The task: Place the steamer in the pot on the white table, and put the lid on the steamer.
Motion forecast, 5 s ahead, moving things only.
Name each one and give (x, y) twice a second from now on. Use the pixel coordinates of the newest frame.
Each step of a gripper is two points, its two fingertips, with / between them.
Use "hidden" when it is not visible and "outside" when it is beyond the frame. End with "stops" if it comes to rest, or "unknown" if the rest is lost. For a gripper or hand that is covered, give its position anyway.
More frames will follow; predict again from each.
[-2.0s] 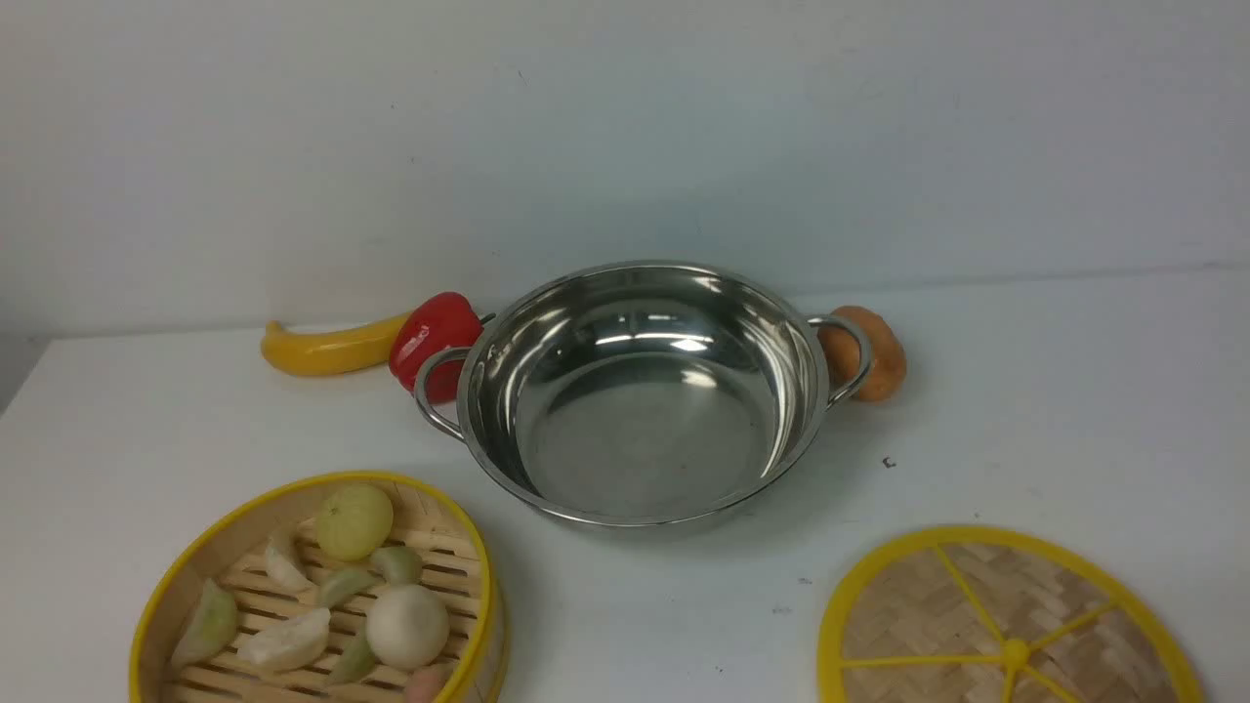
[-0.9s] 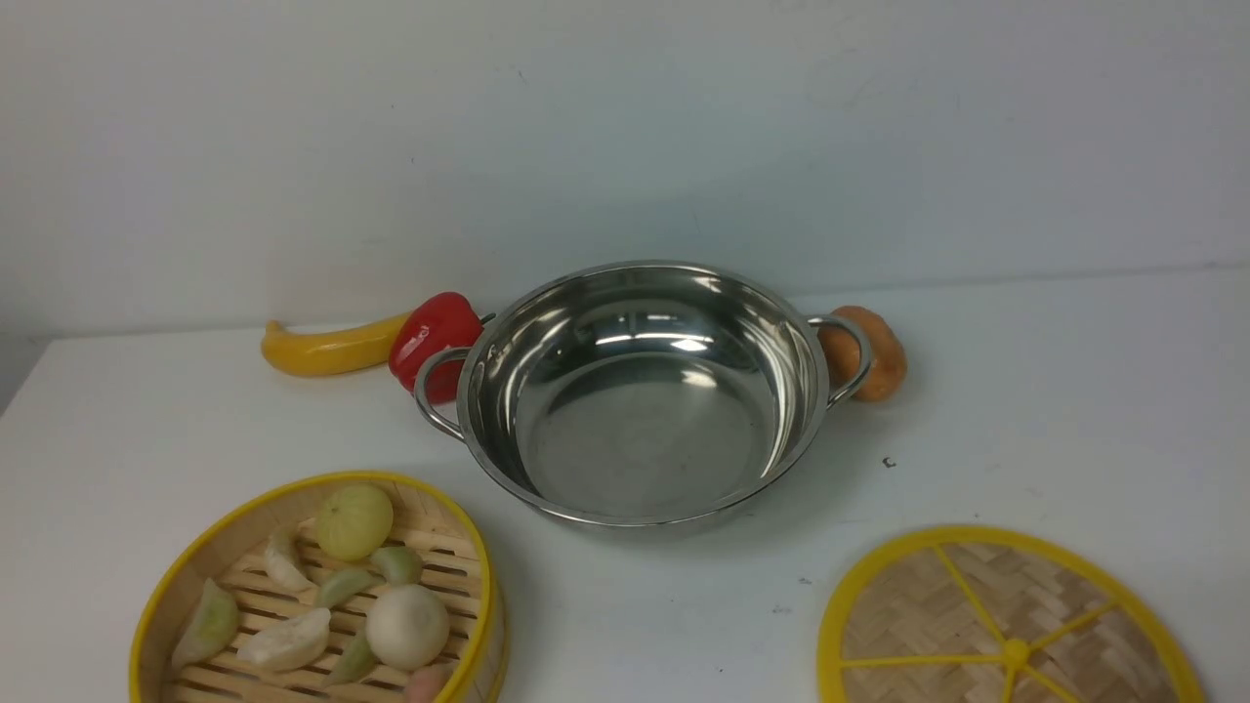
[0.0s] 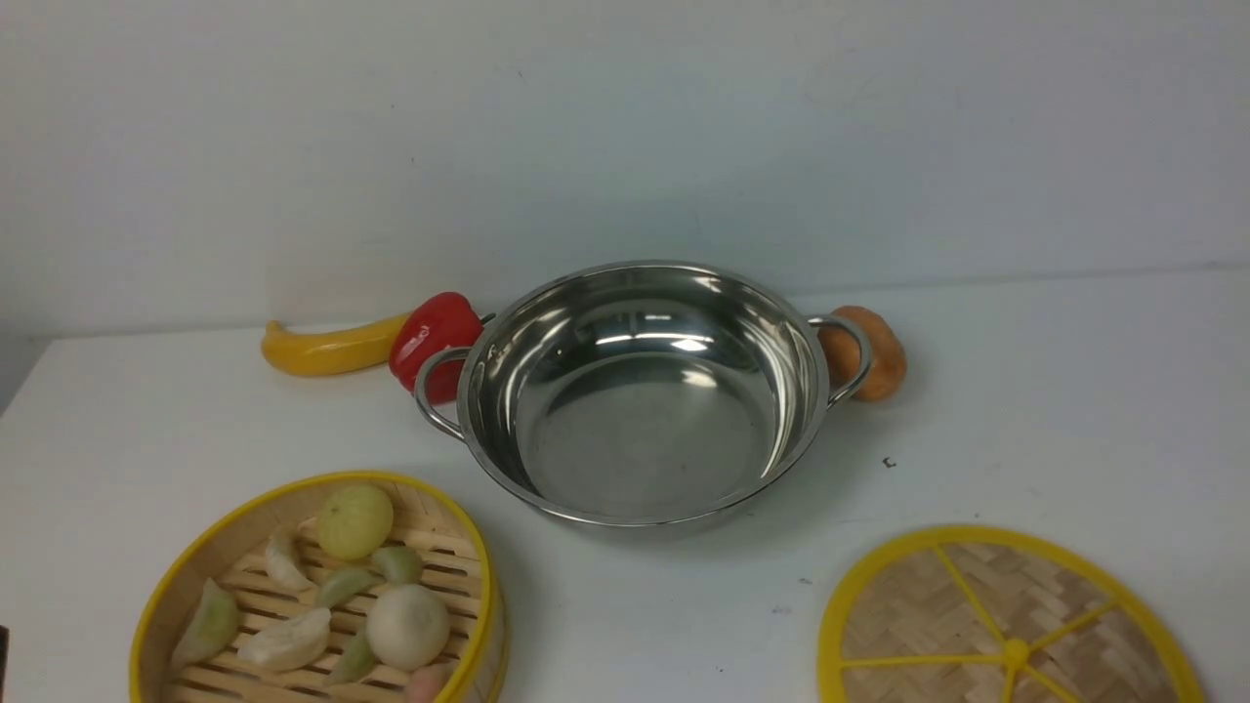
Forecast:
bamboo steamer with dumplings: (318, 609) (318, 609) (318, 609) (318, 609) (318, 609) (318, 609) (318, 609) (318, 611) (318, 622) (292, 602) (412, 464)
robot's left gripper: outside outside/(121, 689) (156, 624)/(204, 625) (34, 656)/(88, 652) (128, 672)/(175, 655) (100, 687)/(148, 669) (138, 662)/(182, 645) (135, 697)/(202, 673) (163, 693)/(171, 691) (111, 654)/(117, 653) (168, 345)/(174, 344)

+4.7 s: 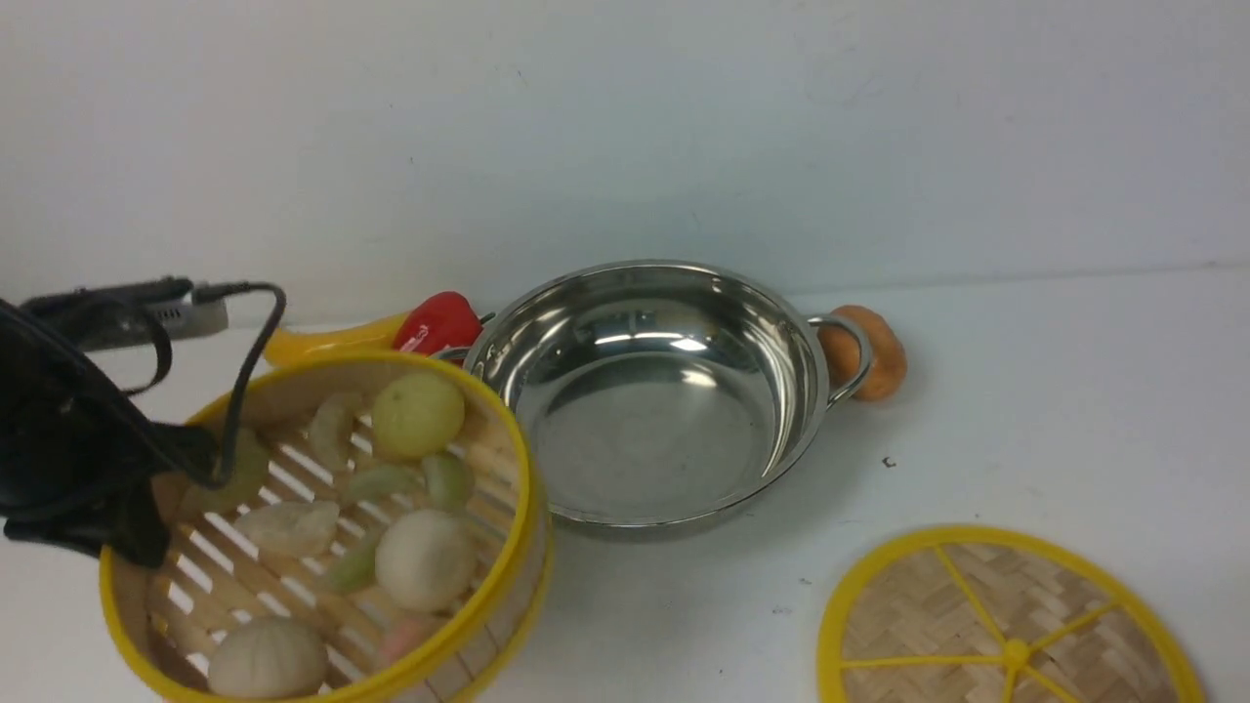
bamboo steamer with dumplings: (326, 537) (470, 416) (613, 295) (615, 363) (633, 394) stops
robot's left gripper: (157, 553)/(163, 552) (306, 243)/(311, 243) (482, 252)/(487, 252) (501, 318)/(504, 318) (505, 320)/(533, 324) (523, 121)/(591, 120) outside outside (203, 24)/(227, 29) (121, 637)/(150, 641) outside

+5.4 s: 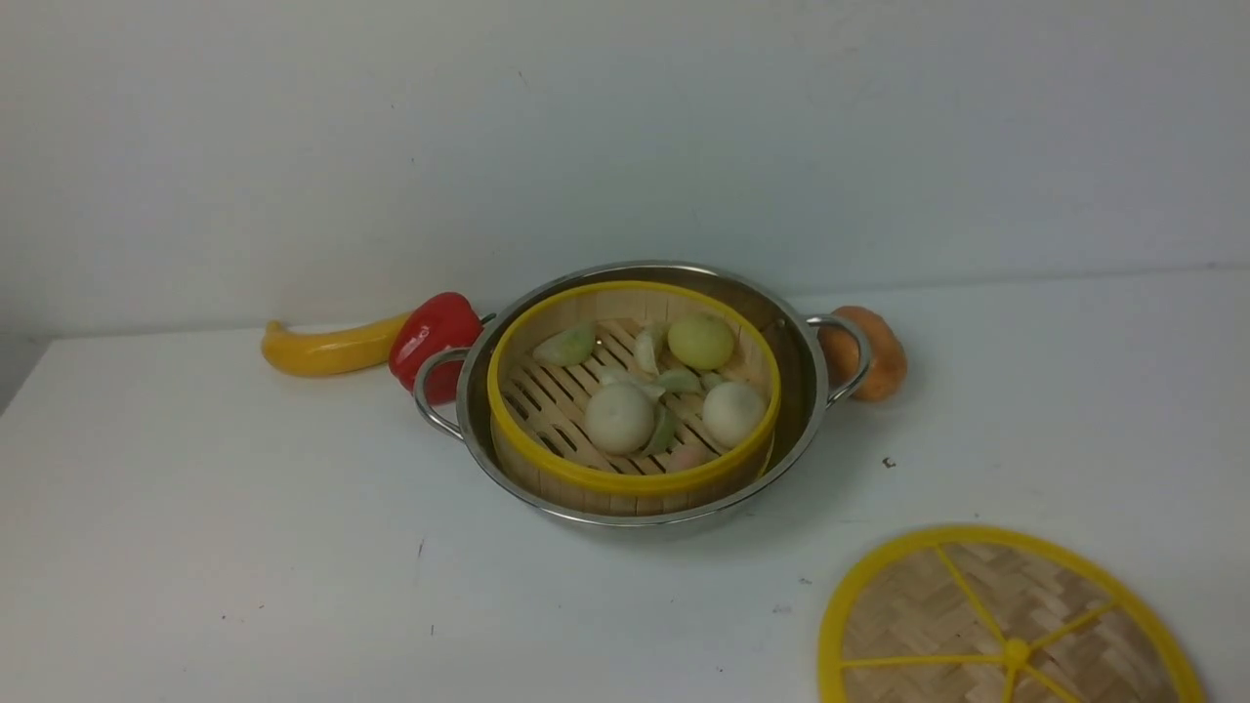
yellow-rimmed woven lid: (1014, 658) (1014, 658) (1014, 658) (1014, 658) (1014, 658) (1014, 658) (1014, 658) (1014, 658) (1015, 658) (1015, 630) (958, 488)
robot's right gripper: outside outside outside outside outside outside (1114, 639)/(1162, 608) (1011, 647)/(1053, 614) (994, 655)/(1032, 624) (1015, 669)/(1032, 656) (983, 433)/(1001, 419)

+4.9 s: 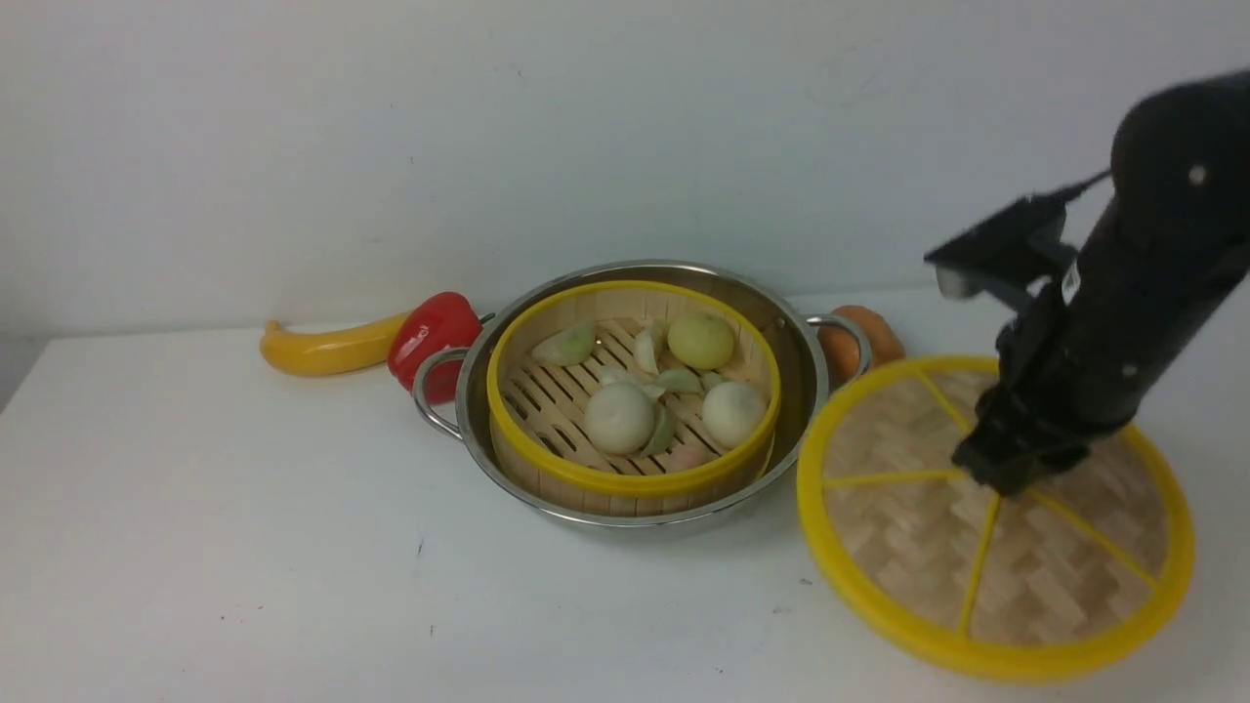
yellow-rimmed woven lid: (996, 517) (806, 370) (698, 322) (653, 340) (646, 353) (640, 366) stops
robot's right gripper: (1003, 509)/(1019, 495) (836, 251)/(852, 239) (676, 291)/(688, 278) (659, 313)/(671, 300) (639, 323)/(651, 310) (638, 337)/(649, 324) (638, 339)/(649, 325) (633, 342)/(643, 327) (612, 334)/(639, 298) (623, 326)/(643, 297) (615, 302)/(633, 279)

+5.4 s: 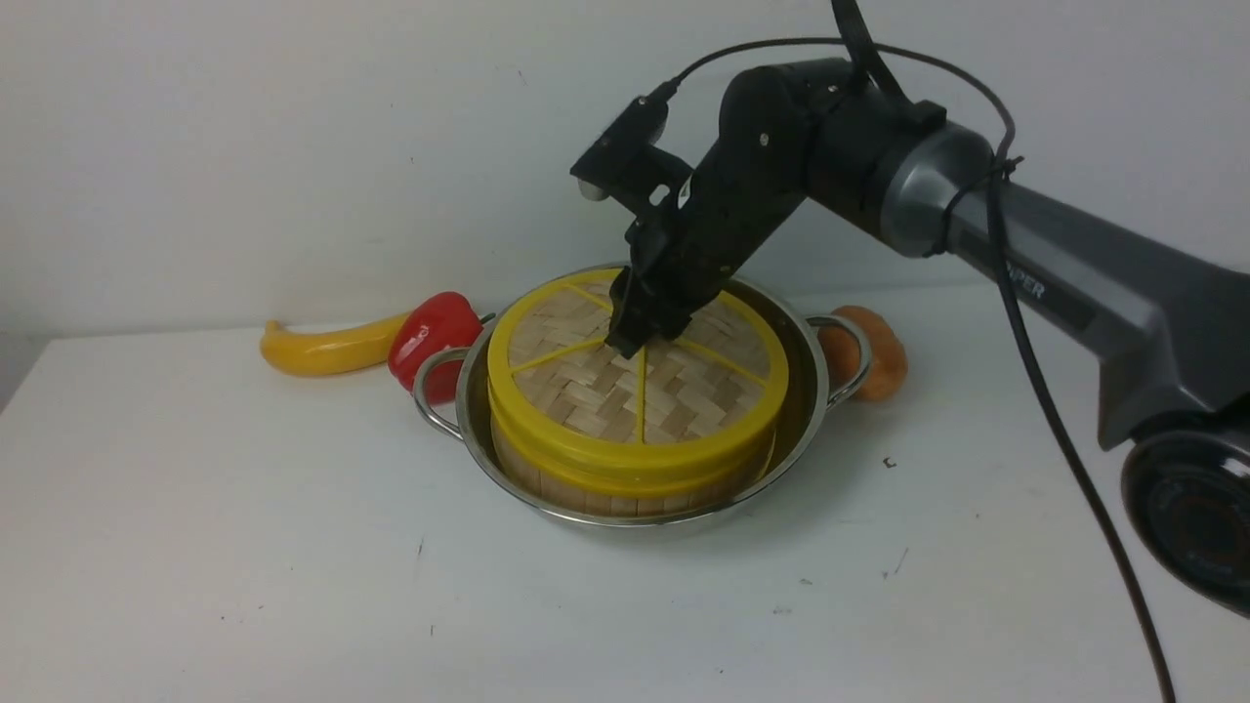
robot's right gripper: (620, 342)/(637, 319) (617, 353)/(633, 332) (618, 362)/(642, 328) (575, 371)/(609, 304) (540, 398)/(567, 331) (522, 421)/(542, 348) (486, 160)/(516, 121) (596, 0)/(596, 0) outside outside outside

